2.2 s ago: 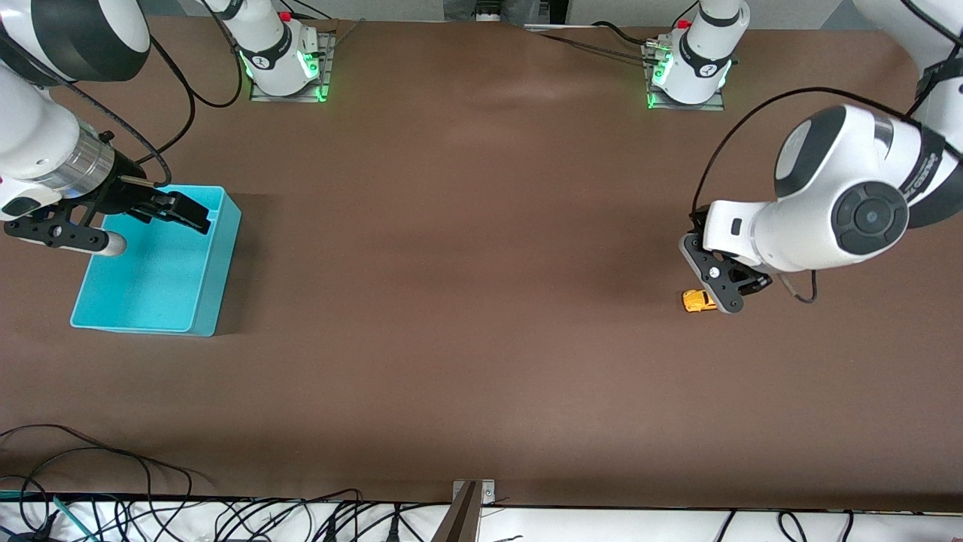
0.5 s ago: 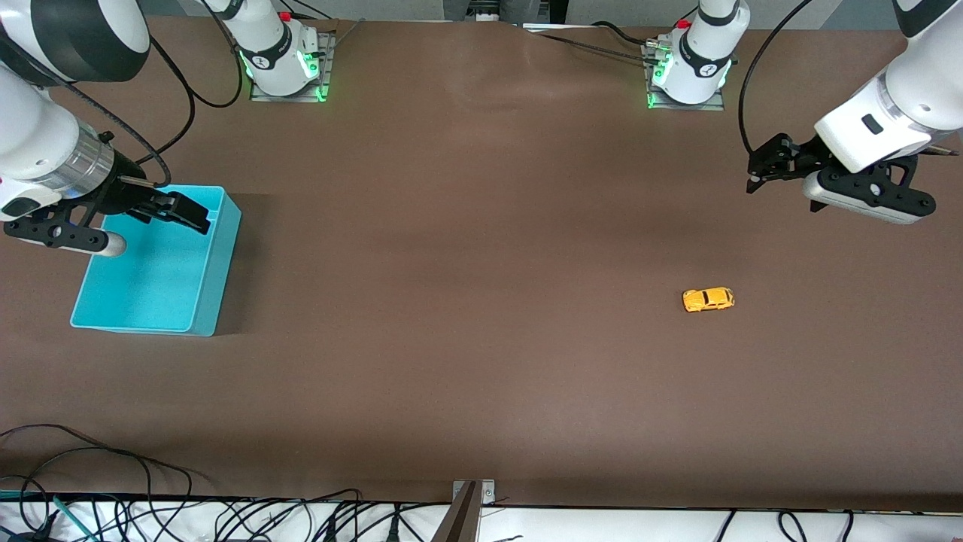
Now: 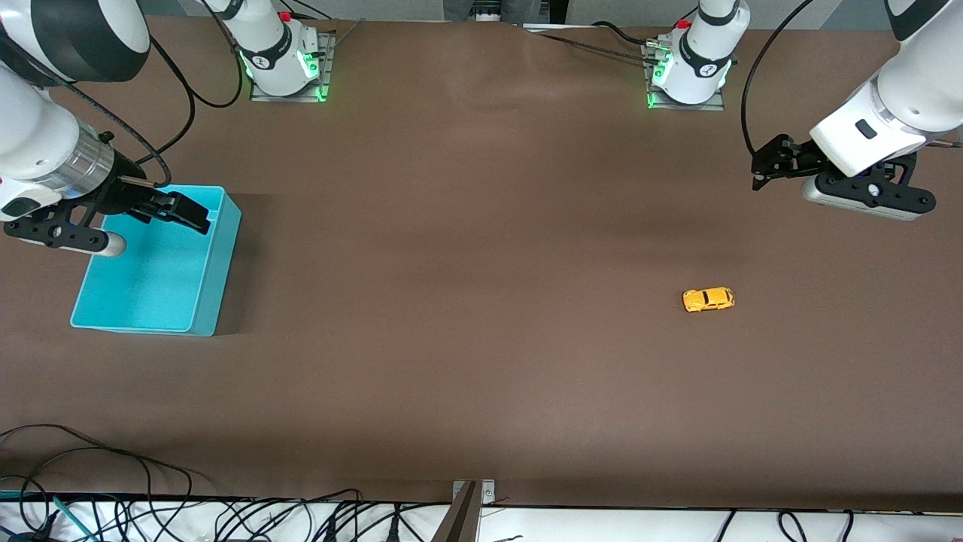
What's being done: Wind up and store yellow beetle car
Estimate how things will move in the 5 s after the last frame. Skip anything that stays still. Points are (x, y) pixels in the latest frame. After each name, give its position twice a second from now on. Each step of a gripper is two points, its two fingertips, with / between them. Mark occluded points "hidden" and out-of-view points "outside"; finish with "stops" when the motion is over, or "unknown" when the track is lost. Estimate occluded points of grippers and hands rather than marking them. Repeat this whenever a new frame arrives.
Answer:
robot's left gripper: (757, 184)/(817, 197) (757, 179)/(816, 192) (763, 175)/(823, 187) (752, 183)/(810, 195) (749, 195)/(803, 216) (758, 240)/(798, 277) (736, 272)/(754, 315) (715, 272)/(725, 311) (713, 280)/(722, 318) (710, 291)/(714, 310) (704, 291)/(706, 309)

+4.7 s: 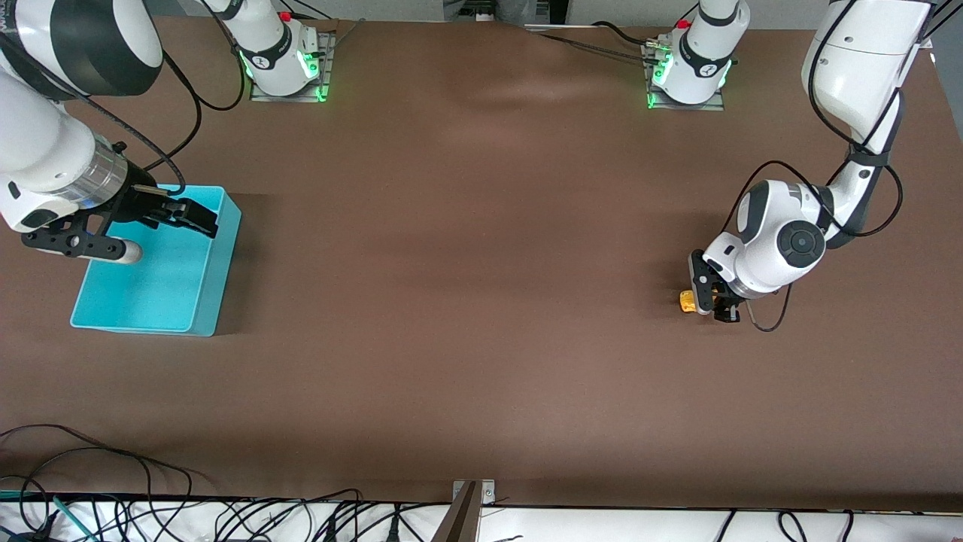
yellow beetle toy car: (704, 301) (714, 300) (723, 300) (741, 300) (764, 301) (738, 300) (662, 299) (587, 297) (437, 297) (303, 302) (254, 306)
robot's left gripper: (708, 292)/(711, 310) (705, 291)/(706, 309) (714, 291)/(716, 310) (766, 294)/(768, 312) (780, 294)/(781, 312) (781, 294)/(783, 312) (778, 283)/(779, 317) (793, 280)/(792, 322) (776, 264)/(782, 310) (766, 253)/(783, 298) (747, 238)/(773, 281)

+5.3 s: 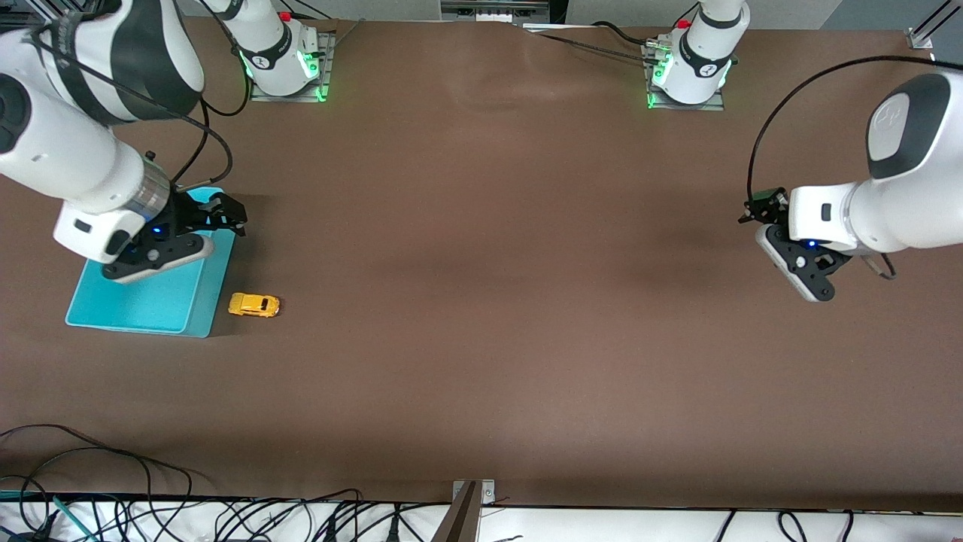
yellow beetle toy car: (254, 306) (254, 306) (254, 306) (254, 306) (254, 306) (254, 306) (253, 308) (243, 304) (203, 279) (165, 261) (155, 256)
robot's left gripper: (746, 219)/(779, 259) (758, 194)/(805, 225) (761, 195)/(817, 214) (761, 174)/(820, 187) (766, 175)/(824, 187) (785, 178)/(845, 188) (786, 180)/(845, 190) (795, 183)/(855, 191) stops
robot's right gripper: (187, 250)/(239, 232) (224, 287)/(257, 249) (241, 295)/(261, 255) (236, 305)/(251, 265) (217, 318)/(231, 280) (253, 330)/(264, 293) (257, 324)/(263, 304) (243, 321)/(253, 300) (193, 295)/(206, 273) (154, 274)/(166, 254) (153, 269)/(166, 251)

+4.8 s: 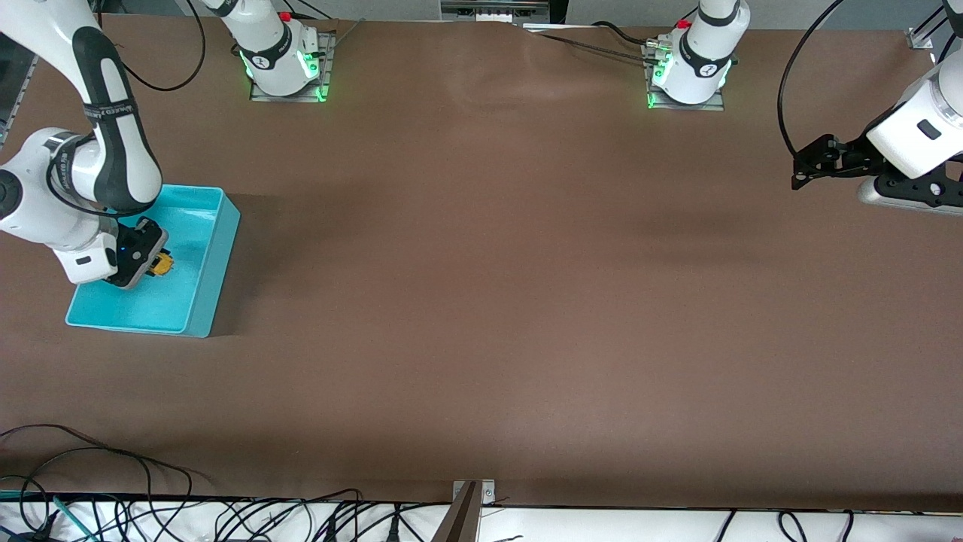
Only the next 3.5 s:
robot's right gripper: (151, 272)/(164, 253) (156, 268)/(168, 250) (164, 269)/(177, 252) (159, 282)/(181, 253) (121, 272)/(158, 247) (88, 260)/(139, 245) (58, 259)/(118, 252) (63, 259)/(124, 253)

